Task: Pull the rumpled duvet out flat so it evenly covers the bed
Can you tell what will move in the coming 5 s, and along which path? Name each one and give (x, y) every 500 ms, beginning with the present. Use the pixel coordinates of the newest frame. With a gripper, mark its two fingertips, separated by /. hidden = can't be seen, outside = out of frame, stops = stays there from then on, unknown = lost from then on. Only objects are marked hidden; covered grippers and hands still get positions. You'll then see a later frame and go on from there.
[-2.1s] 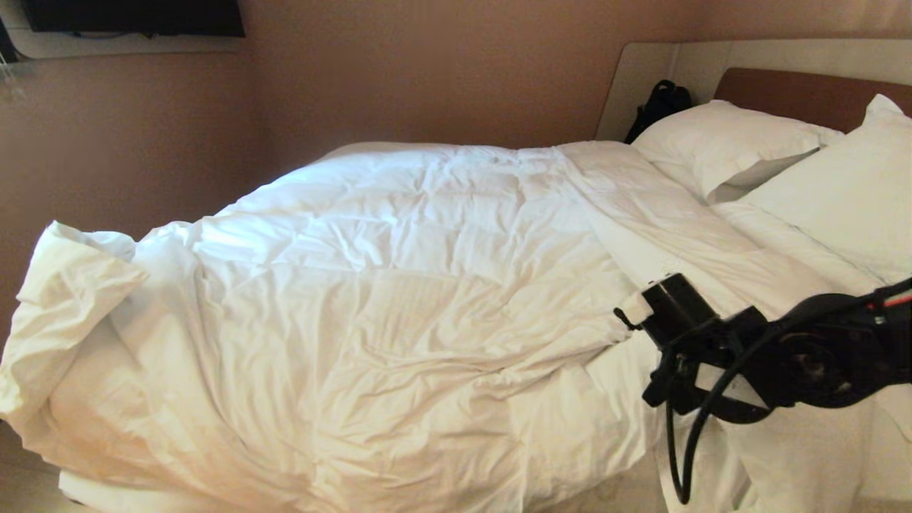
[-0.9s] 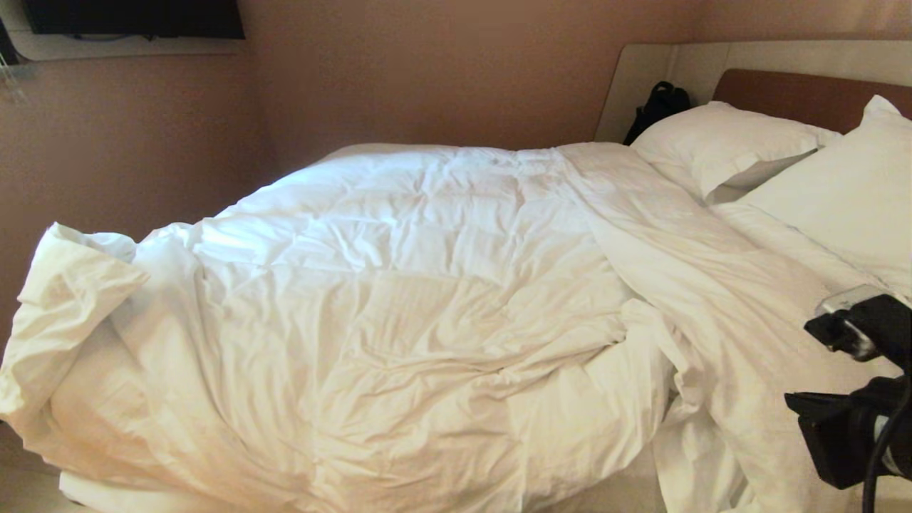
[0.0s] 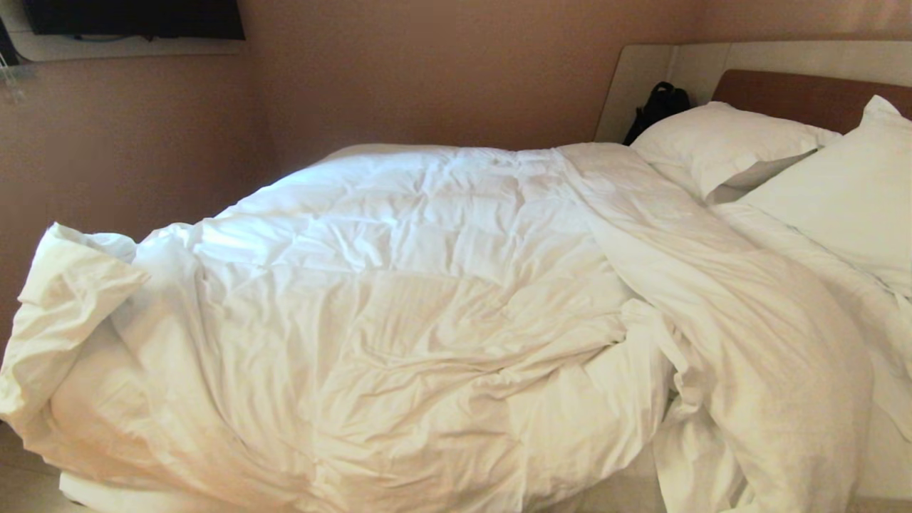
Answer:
white duvet: (445, 332) (445, 332) (445, 332) (445, 332) (445, 332) (445, 332) (448, 331) (449, 325) (444, 318) stops
robot's right gripper: outside outside outside (728, 497)/(818, 500) (735, 480)/(832, 489) (757, 479)/(827, 486) (823, 461)/(826, 462) outside outside outside outside

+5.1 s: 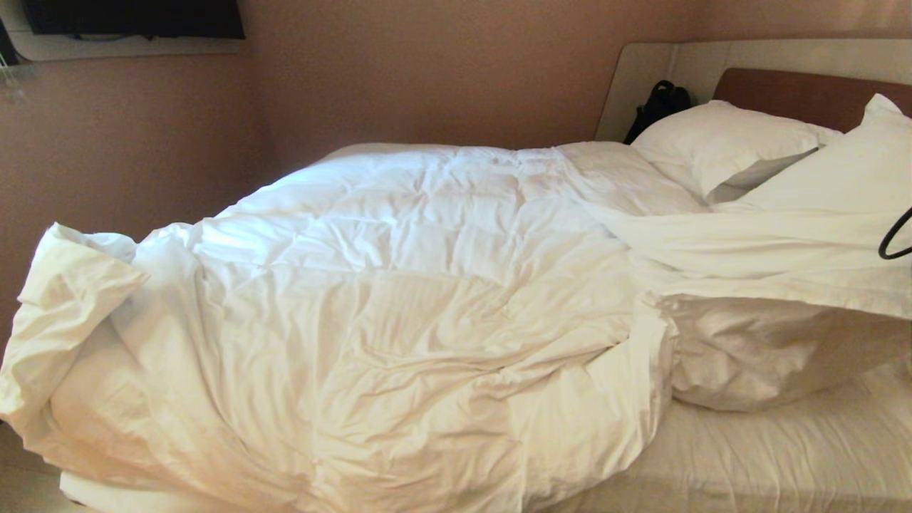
white duvet: (443, 313) (444, 315) (446, 317) (450, 323) (457, 333) stops
robot's right gripper: outside outside outside outside (897, 227)/outside (780, 242)/(834, 268) (723, 283)/(723, 284) (674, 314)/(674, 314) (641, 317)/(677, 323) (614, 322)/(670, 332) (607, 336)/(671, 348)

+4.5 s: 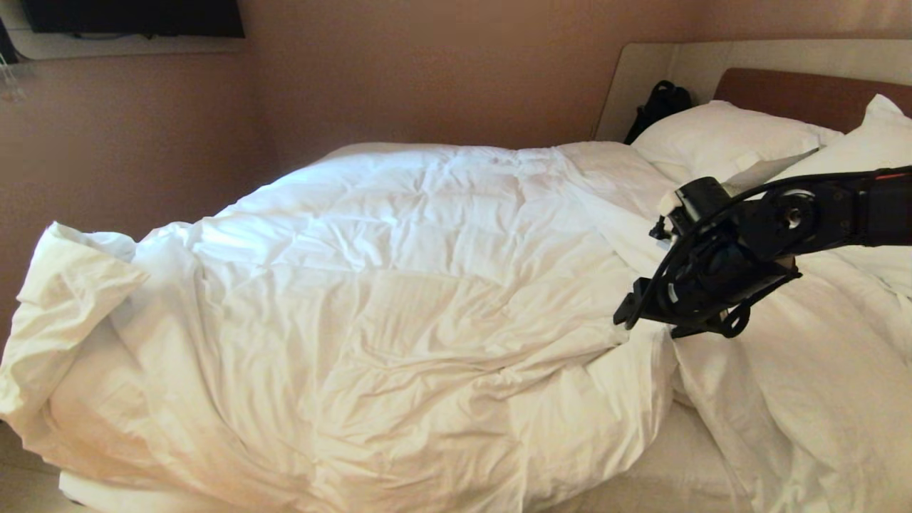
robot's right gripper: (615, 322)/(670, 332) (608, 335)/(672, 346) (601, 345)/(667, 357) (591, 347)/(656, 357) (607, 332)/(672, 342) (623, 336)/(660, 343) (653, 341)/(654, 341) (721, 411)/(723, 411) outside outside outside

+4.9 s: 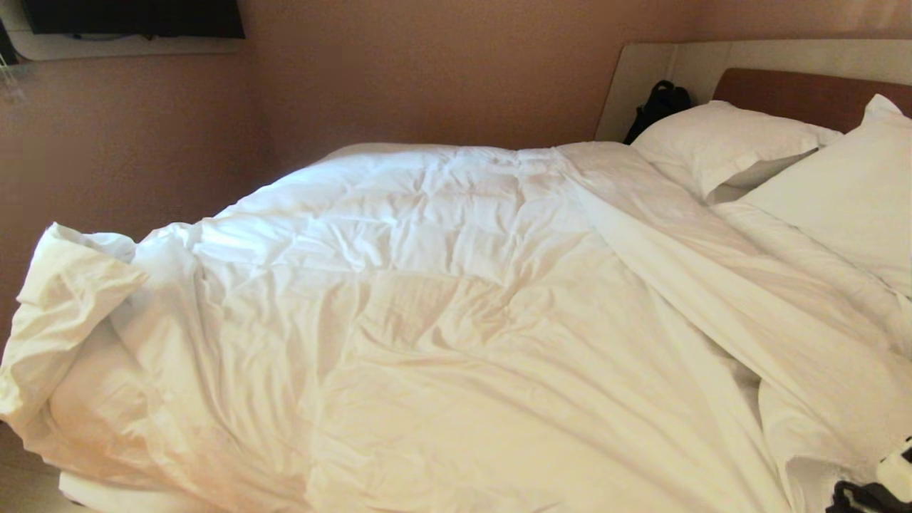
robot's right gripper: outside outside outside outside/(864, 499) (756, 457)/(835, 441) (759, 399)/(834, 390) (794, 386)/(794, 386) (767, 365)/(770, 365) (733, 380)/(788, 372) (730, 389)/(808, 380) (736, 383)/(822, 377)

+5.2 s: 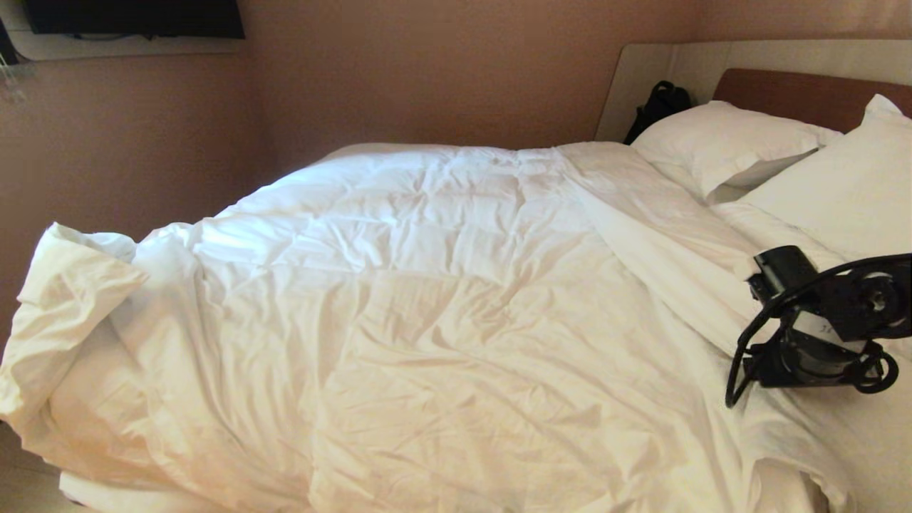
robot's right gripper: (753, 377)/(843, 373) (790, 386)/(889, 380) (832, 413)/outside (874, 462)/outside (884, 488)/outside (910, 510)/outside (904, 506)/outside outside outside outside outside

